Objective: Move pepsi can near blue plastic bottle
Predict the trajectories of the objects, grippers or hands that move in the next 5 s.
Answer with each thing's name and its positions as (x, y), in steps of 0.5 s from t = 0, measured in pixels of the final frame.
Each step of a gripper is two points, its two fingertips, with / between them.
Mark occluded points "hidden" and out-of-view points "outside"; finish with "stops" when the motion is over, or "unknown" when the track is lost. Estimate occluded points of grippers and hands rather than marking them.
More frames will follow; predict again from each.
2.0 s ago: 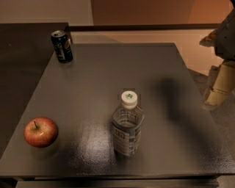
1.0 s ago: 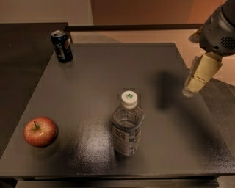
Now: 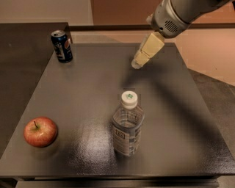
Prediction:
robot gripper with beige fingers: (136, 66)/(147, 20) (111, 58)/(127, 17) (92, 55)/(111, 19) (81, 58)/(101, 25) (73, 59)/(94, 29) (69, 59)/(89, 30) (65, 57)/(84, 29) (61, 53)/(81, 28) (56, 50)/(75, 26) (52, 49)/(71, 27) (50, 49)/(69, 27)

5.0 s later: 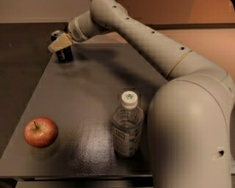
dark blue pepsi can: (62, 47) (63, 46) (65, 45) (73, 45) (86, 49) (102, 55) (117, 62) (128, 65) (137, 70) (145, 76) (150, 85)
robot gripper with beige fingers: (50, 49)/(69, 27) (54, 45)/(63, 36) (57, 43)/(66, 35) (65, 43)/(74, 34) (79, 48)/(88, 38) (95, 54)/(104, 43) (111, 61)/(120, 49) (122, 65)/(131, 50) (131, 71)/(140, 53) (139, 79)/(148, 59) (145, 89)/(152, 66)

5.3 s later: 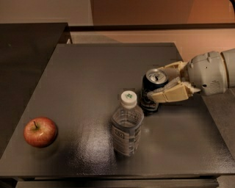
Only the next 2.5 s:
dark blue pepsi can: (153, 91) (154, 98) (156, 106) (156, 113) (154, 117) (154, 118)
robot gripper with beige fingers: (149, 96)/(155, 71) (150, 104)/(155, 78) (152, 113)/(155, 85) (153, 120)/(154, 91) (151, 125)/(151, 96) (163, 143)/(153, 86)

